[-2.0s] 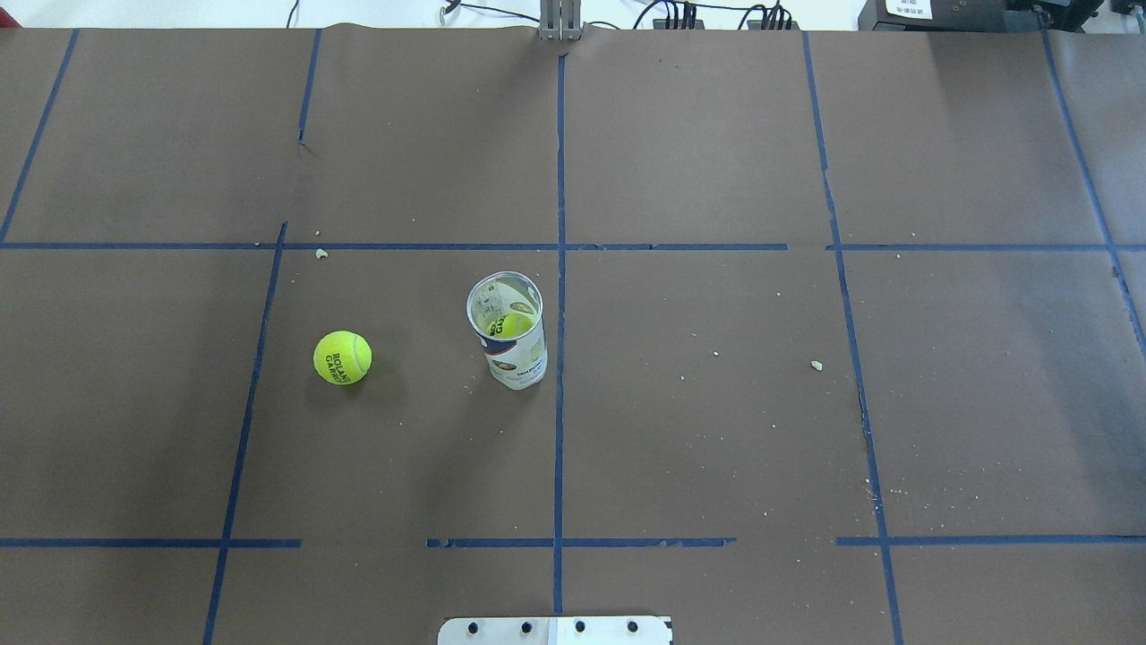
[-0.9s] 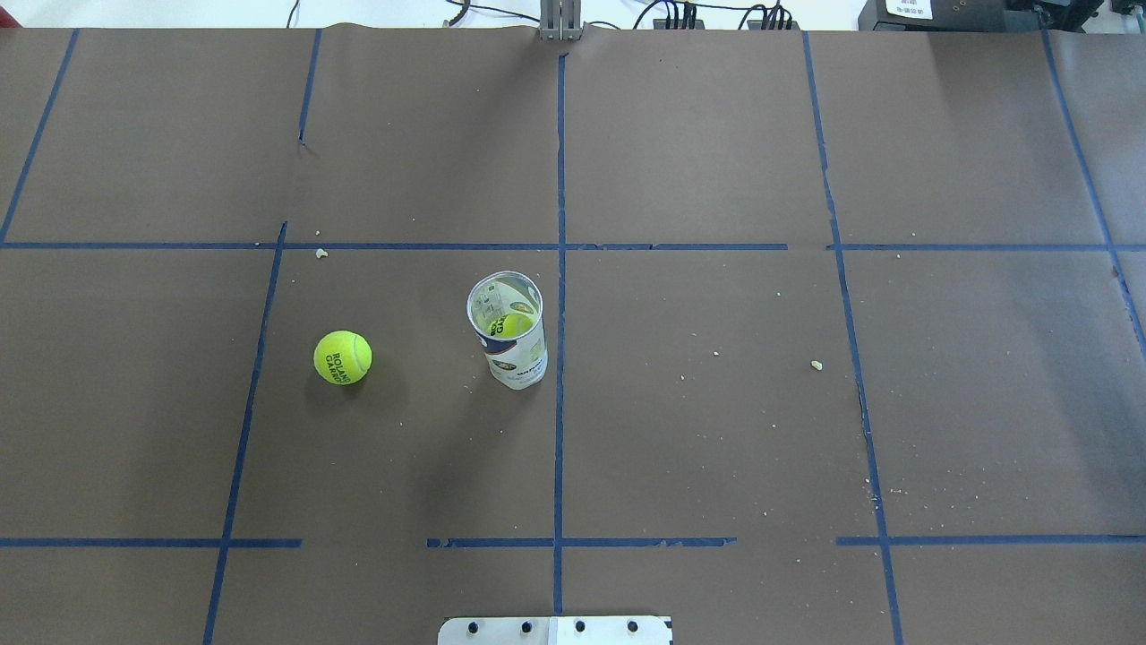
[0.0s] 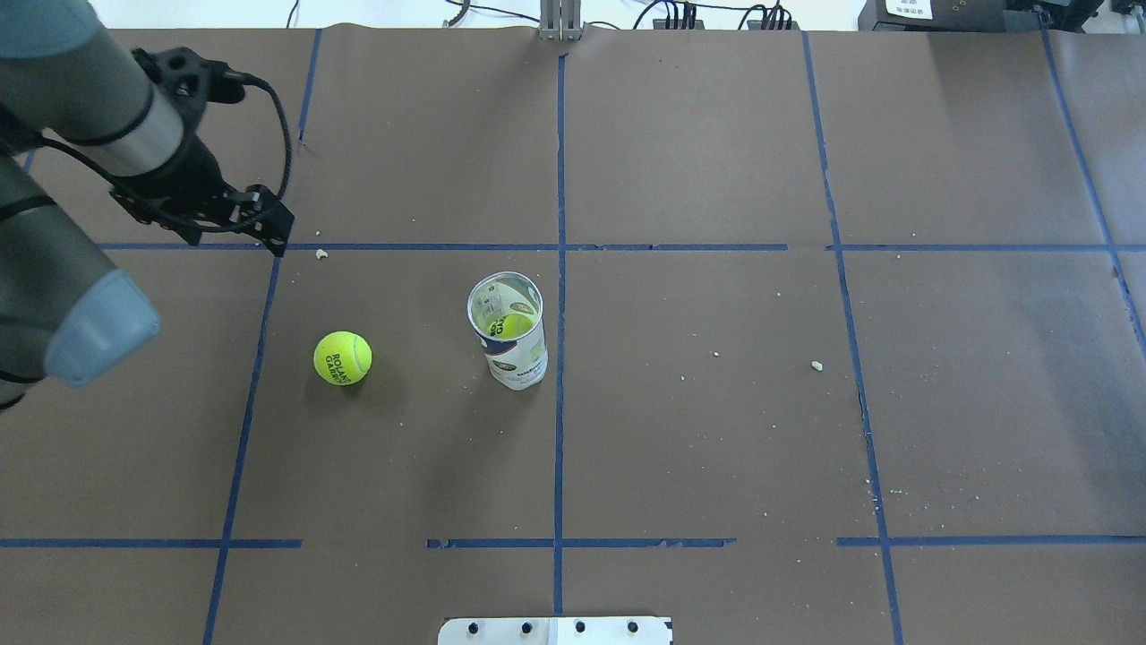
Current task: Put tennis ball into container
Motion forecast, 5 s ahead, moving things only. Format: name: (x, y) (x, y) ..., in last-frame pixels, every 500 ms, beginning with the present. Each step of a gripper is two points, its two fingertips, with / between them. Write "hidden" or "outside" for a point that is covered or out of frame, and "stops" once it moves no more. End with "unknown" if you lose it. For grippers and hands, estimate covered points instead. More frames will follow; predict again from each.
yellow tennis ball: (342, 358) (342, 358) (342, 358) (342, 358) (343, 358) (343, 358) (330, 342) (268, 273) (357, 259) (487, 275) (500, 280)
robot's left gripper: (231, 257)/(306, 267) (278, 303)/(348, 301) (296, 344)/(365, 338) (300, 363)/(368, 358) (310, 363)/(376, 359) (315, 363)/(376, 359) (292, 328)/(342, 323) (245, 277)/(310, 267) (388, 287)/(451, 268) (461, 290)/(519, 271) (475, 294)/(531, 276)

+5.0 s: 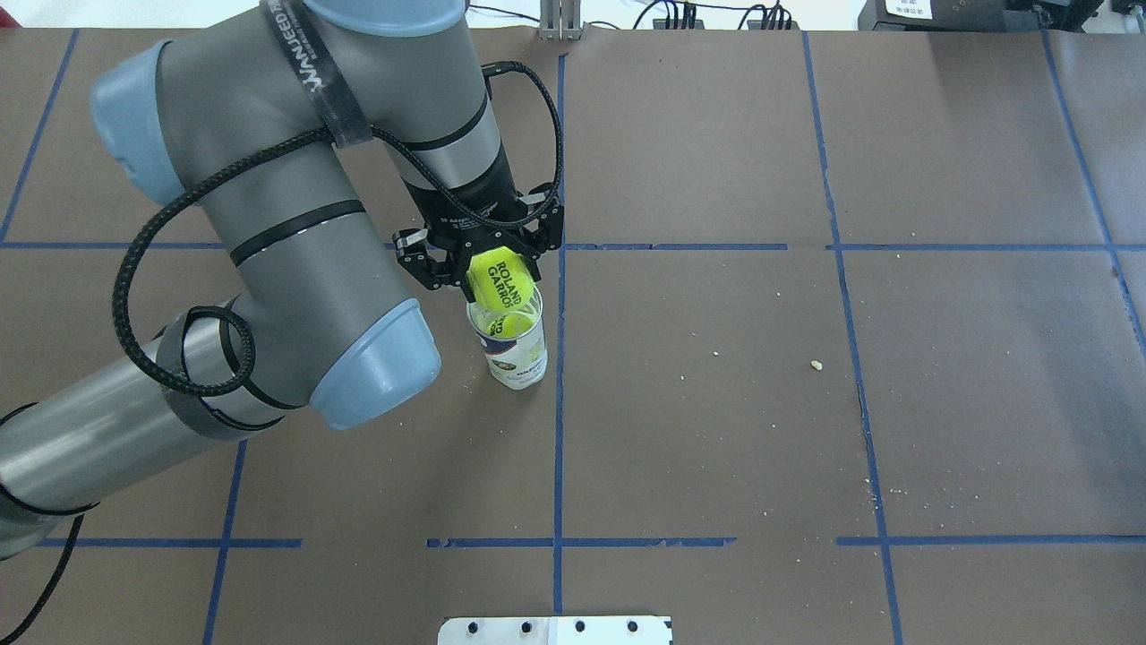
yellow tennis ball: (500, 279) (503, 311) stops
robot's left gripper: (475, 294)/(531, 276) (456, 296)/(538, 271) (432, 281)/(521, 258) (246, 141)/(335, 145) (2, 66)/(84, 87) outside outside outside outside stops

